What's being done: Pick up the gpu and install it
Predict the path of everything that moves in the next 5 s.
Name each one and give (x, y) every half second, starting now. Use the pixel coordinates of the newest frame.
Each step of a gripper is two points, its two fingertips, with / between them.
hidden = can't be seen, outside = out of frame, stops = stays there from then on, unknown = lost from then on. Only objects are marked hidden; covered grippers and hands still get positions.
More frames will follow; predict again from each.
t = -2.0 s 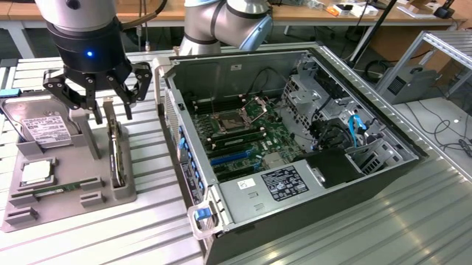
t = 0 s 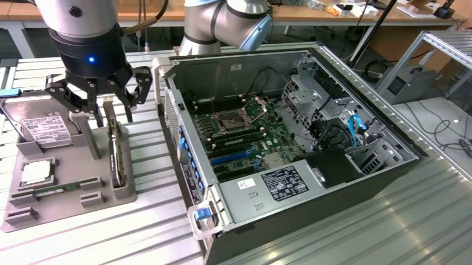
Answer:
gripper: (128, 118)/(102, 122) (128, 119)/(102, 123) (128, 120)/(102, 124) (128, 121)/(103, 125) (128, 122)/(103, 126) (128, 123)/(102, 127) (128, 124)/(102, 128) stops

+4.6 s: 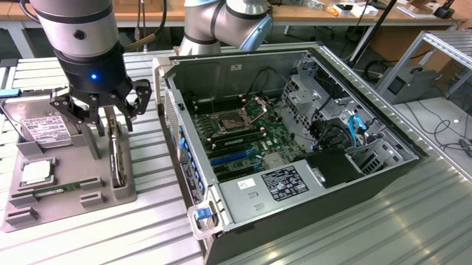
gripper: (128, 127)/(103, 131) (128, 128)/(103, 132) (129, 129)/(103, 133) (129, 130)/(104, 134) (129, 131)/(104, 135) (129, 132)/(105, 136) (129, 133)/(105, 137) (130, 134)/(105, 138) stops

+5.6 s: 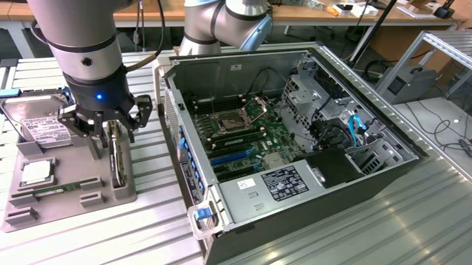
gripper: (130, 139)/(106, 143) (128, 140)/(104, 145) (126, 145)/(102, 149) (126, 147)/(103, 152) (126, 147)/(103, 152) (126, 147)/(103, 152) (126, 148)/(103, 153) (123, 149)/(107, 152) stops

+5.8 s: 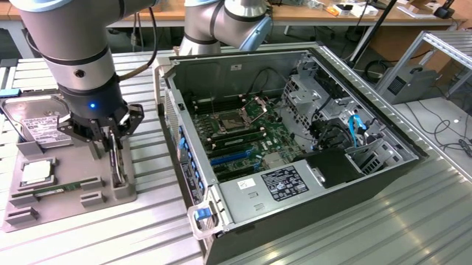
graphics card: (115, 152) (114, 149) (113, 147) (113, 145) (112, 143) (111, 141) (111, 139) (110, 137) (110, 135) (109, 132) (108, 130)
gripper: (118, 146)/(109, 148) (118, 144)/(108, 146) (117, 142)/(107, 144) (116, 139)/(107, 141) (115, 136)/(105, 137) (115, 134)/(105, 136) (114, 132)/(104, 133) (114, 130)/(104, 131) (113, 127)/(103, 129) (112, 125)/(102, 127) (111, 122)/(101, 123)

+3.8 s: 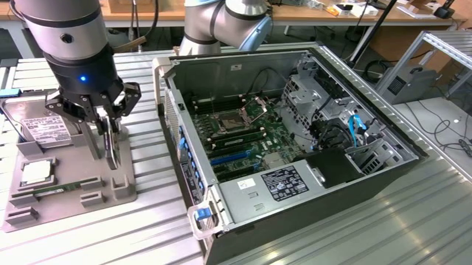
graphics card: (110, 136) (109, 133) (108, 131) (108, 129) (107, 127) (107, 125) (106, 123) (106, 121) (105, 119) (104, 116) (103, 113)
gripper: (113, 128)/(103, 130) (113, 126)/(102, 127) (112, 123)/(101, 125) (111, 120)/(100, 122) (111, 119)/(100, 121) (110, 117)/(99, 119) (110, 115)/(99, 117) (109, 113)/(98, 114) (108, 110)/(97, 112) (107, 107)/(96, 109) (106, 104)/(95, 105)

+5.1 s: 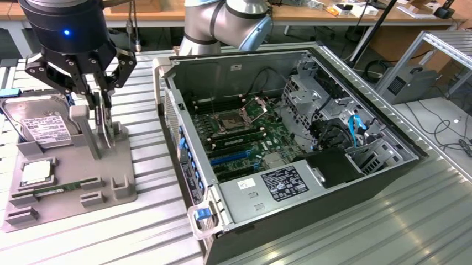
graphics card: (103, 113) (103, 111) (102, 109) (101, 106) (100, 103) (99, 100) (98, 97) (97, 94) (96, 92) (95, 89) (94, 87)
gripper: (106, 103)/(95, 105) (106, 102)/(94, 103) (105, 99)/(93, 101) (104, 96)/(92, 97) (103, 92)/(91, 93) (102, 88)/(90, 89) (101, 84)/(88, 86) (100, 82)/(87, 83) (99, 78)/(86, 79) (98, 74)/(85, 76) (97, 72)/(84, 73)

